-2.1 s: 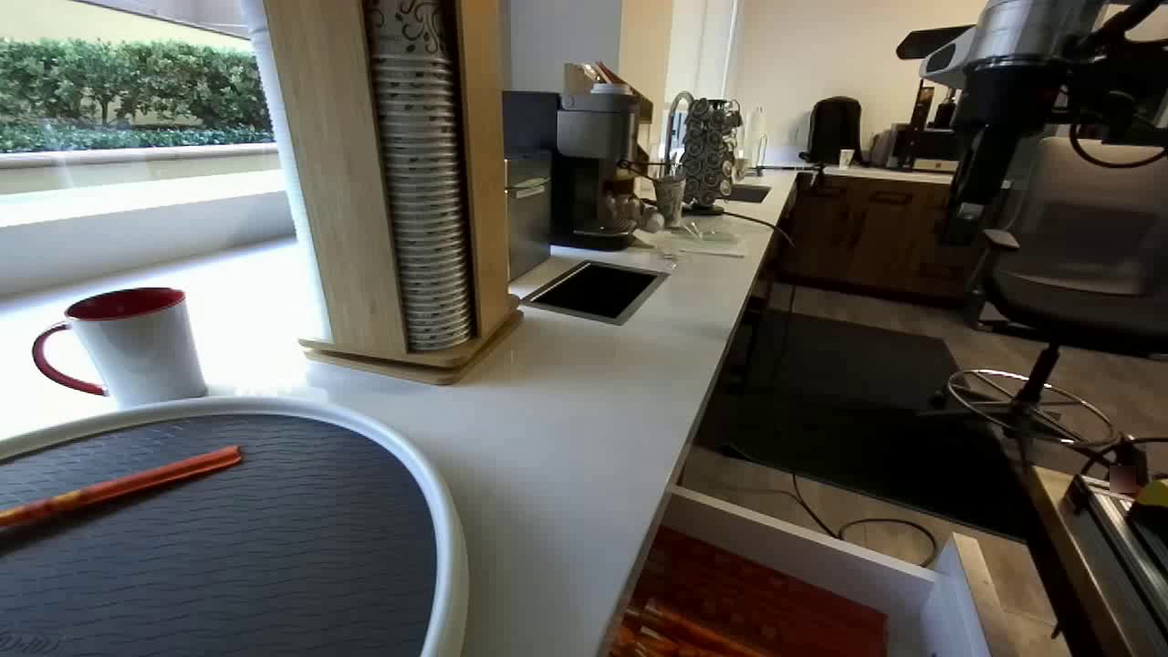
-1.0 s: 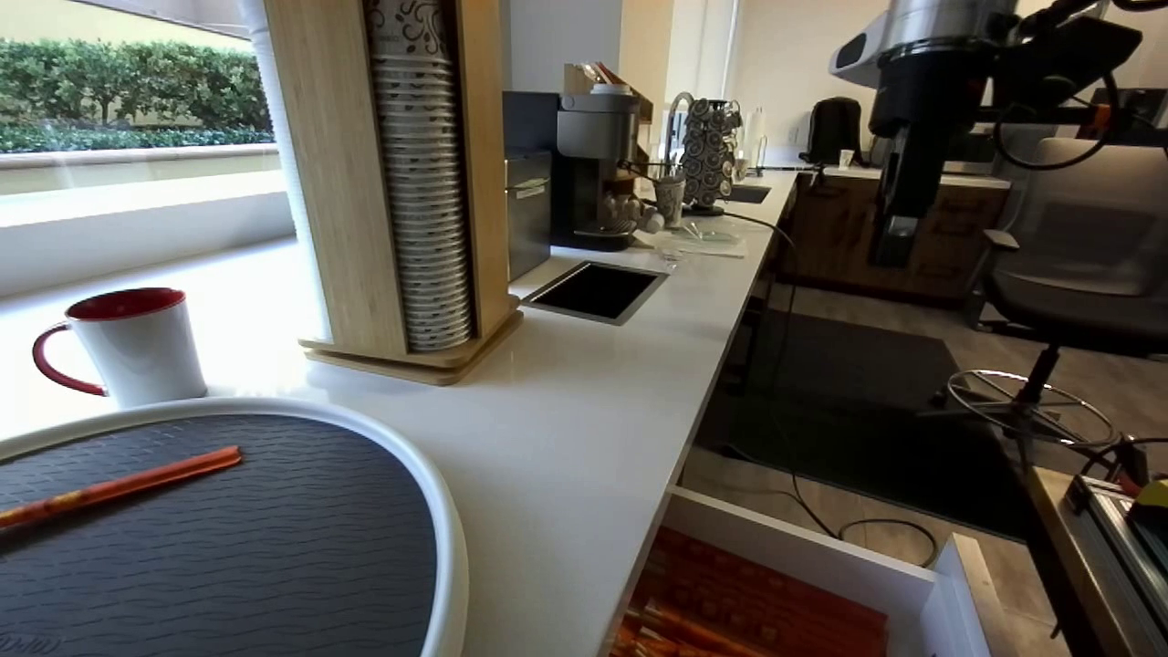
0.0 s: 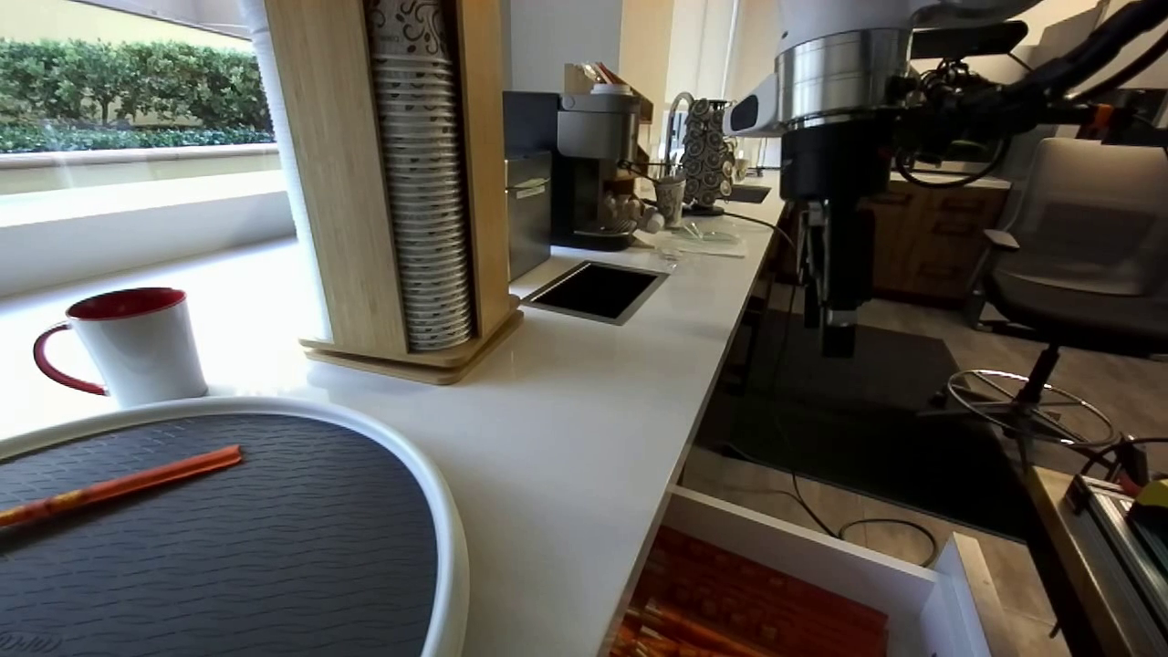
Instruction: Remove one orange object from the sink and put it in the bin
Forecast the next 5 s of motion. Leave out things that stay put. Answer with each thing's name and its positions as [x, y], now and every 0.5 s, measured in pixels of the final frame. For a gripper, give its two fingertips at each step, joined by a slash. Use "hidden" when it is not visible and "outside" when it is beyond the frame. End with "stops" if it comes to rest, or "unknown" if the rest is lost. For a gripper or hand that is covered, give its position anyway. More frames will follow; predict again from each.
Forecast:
gripper: [817, 327]/[836, 355] [786, 395]/[810, 440] [749, 458]/[762, 518] [738, 478]/[745, 547] [741, 574]/outside [757, 635]/outside [735, 655]/outside [710, 655]/outside outside outside outside

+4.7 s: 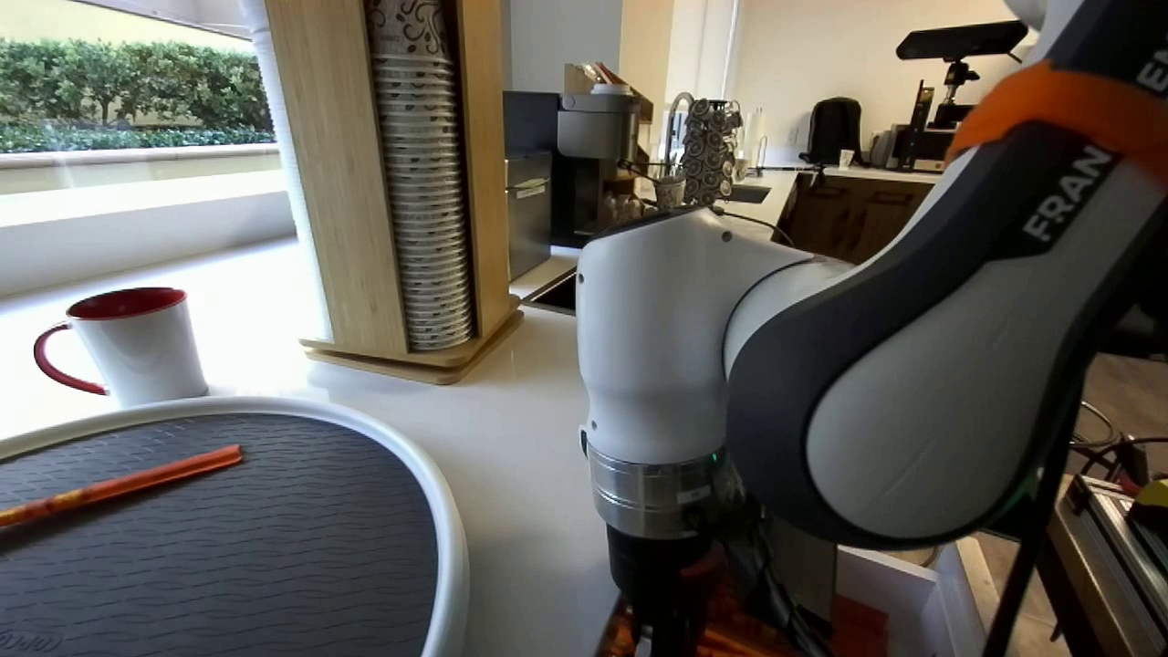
orange chopstick packet: [715, 642] [728, 647] [751, 647] [837, 611] [920, 560] [976, 410] [877, 325] [786, 254] [736, 201] [698, 165] [669, 170]
white drawer: [796, 602] [808, 605] [820, 608] [827, 610] stops
gripper: outside outside outside [805, 626]/[801, 631] [842, 489]/[838, 492] [891, 322]/[886, 324] [860, 284]/[855, 285] [748, 164]/[743, 163] [711, 99]/[706, 99] [719, 101]/[714, 100] [707, 89]/[703, 88]

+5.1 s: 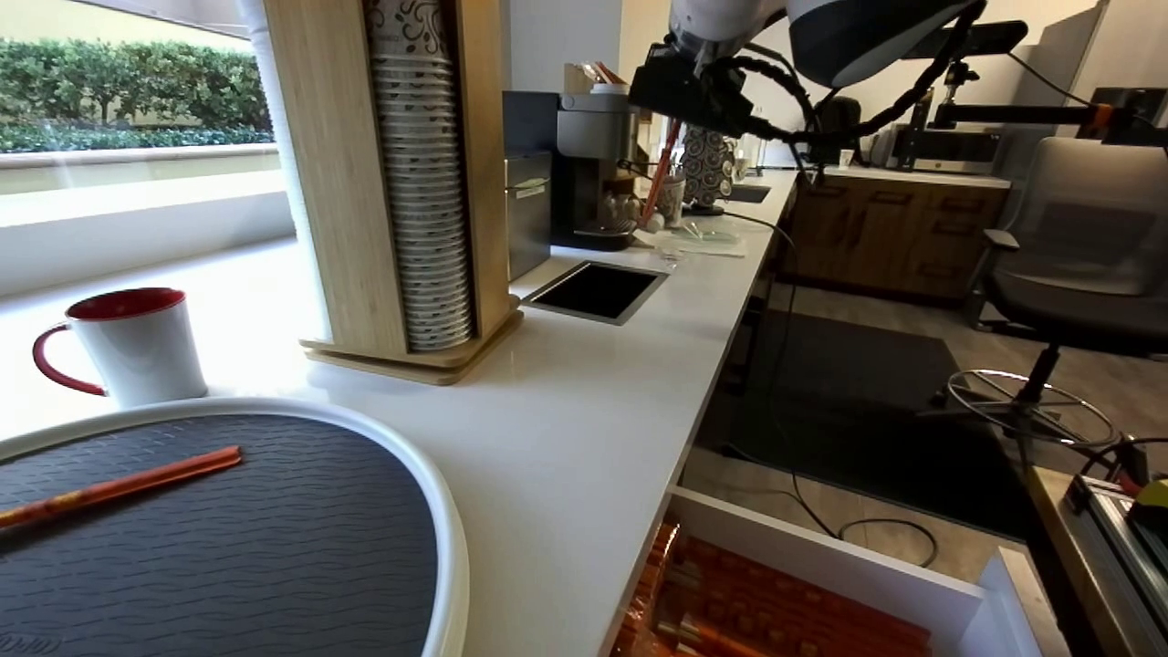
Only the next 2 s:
orange chopstick packet: [661, 172] [620, 224] hidden hidden hidden
gripper: [690, 98]/[686, 97] [647, 161]/[643, 160] [636, 195]/[618, 189] [645, 133]/[593, 121] [693, 113]/[632, 105]

